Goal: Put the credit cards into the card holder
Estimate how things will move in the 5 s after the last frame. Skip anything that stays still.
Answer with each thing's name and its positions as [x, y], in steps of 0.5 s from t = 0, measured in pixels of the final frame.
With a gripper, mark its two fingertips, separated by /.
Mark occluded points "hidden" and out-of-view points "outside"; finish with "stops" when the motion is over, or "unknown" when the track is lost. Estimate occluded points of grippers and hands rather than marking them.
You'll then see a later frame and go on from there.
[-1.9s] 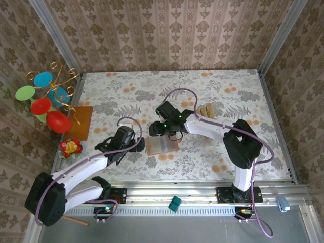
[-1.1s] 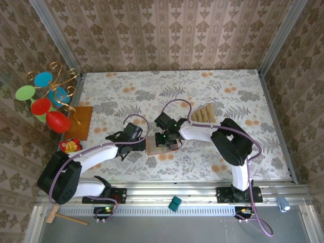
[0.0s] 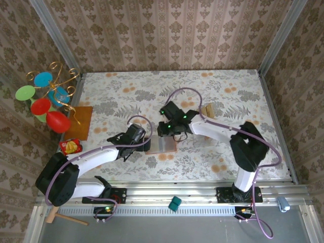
gold credit card: hidden hidden [194, 119] [194, 119] [194, 119] [194, 119] [194, 120] [194, 120] [194, 121] [183, 129] [172, 137]
robot's right gripper: [160, 133]/[162, 132] [192, 120]/[199, 120] [206, 127]/[213, 126] [206, 128]/[212, 127] [205, 129]/[209, 129] [205, 129]/[206, 129] [205, 129]/[206, 129] [206, 125]/[206, 125] [194, 121]/[195, 121] [166, 142]/[166, 142] [164, 141]/[164, 141]

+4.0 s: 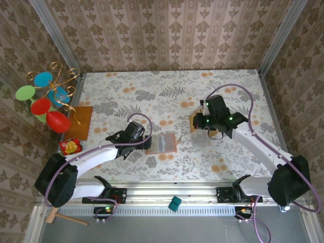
gold credit card: [194, 121] [183, 129] [172, 137] [164, 143] [166, 143] [167, 142] [165, 141] [162, 140] stops
robot's right gripper: [194, 121]/[194, 121] [165, 142]/[166, 142] [164, 141]/[164, 141] [164, 140]/[165, 140] [167, 141]/[167, 141] [167, 140]/[168, 140] [165, 138]/[166, 138] [163, 138]/[164, 138] stops

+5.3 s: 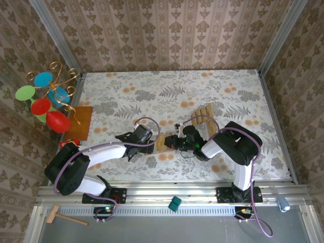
robot's left gripper: [132, 142]/[149, 145] [132, 142]/[149, 145] [132, 142]/[149, 145] [132, 142]/[149, 145] [132, 141]/[149, 144] [127, 140]/[144, 140] [125, 145]/[142, 146] stops
robot's right gripper: [163, 141]/[164, 141] [162, 141]/[162, 141] [161, 141]/[162, 141] [158, 139]/[162, 141] [158, 137]/[166, 139] [160, 137]/[168, 138] [167, 133]/[169, 133] [171, 137]/[172, 137] [169, 137]/[169, 137] [167, 138]/[168, 138] [165, 138]/[166, 138]

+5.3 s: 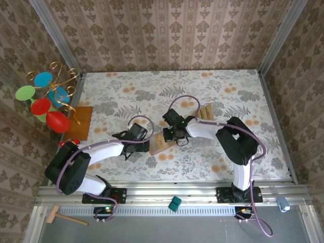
robot's left gripper: [128, 144]/[145, 144] [130, 138]/[147, 139] [130, 135]/[147, 137] stops
robot's right gripper: [167, 137]/[168, 137] [171, 141]/[171, 141] [174, 139]/[175, 139] [173, 140]/[174, 140] [171, 139]/[171, 139] [169, 138]/[170, 138] [168, 135]/[169, 135] [172, 140]/[172, 140] [171, 139]/[171, 139] [168, 137]/[168, 137] [166, 137]/[166, 137]

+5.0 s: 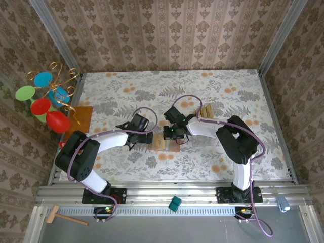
robot's left gripper: [132, 135]/[148, 137] [132, 134]/[148, 136] [129, 139]/[145, 141] [128, 140]/[145, 141] [129, 140]/[146, 141] [129, 140]/[146, 141] [128, 140]/[145, 141] stops
robot's right gripper: [166, 137]/[166, 137] [165, 134]/[165, 134] [167, 142]/[167, 142] [167, 144]/[167, 143] [164, 144]/[164, 144] [161, 144]/[162, 144] [165, 144]/[165, 144] [166, 141]/[166, 141] [162, 142]/[162, 142] stops

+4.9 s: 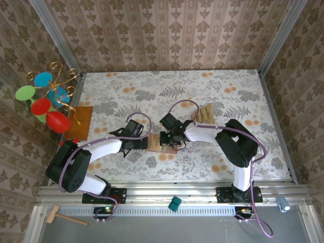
robot's right gripper: [162, 143]/[163, 143] [161, 143]/[161, 143] [159, 143]/[159, 143] [166, 148]/[167, 148] [170, 147]/[170, 147] [171, 145]/[172, 145] [168, 145]/[168, 145] [167, 146]/[167, 146] stops

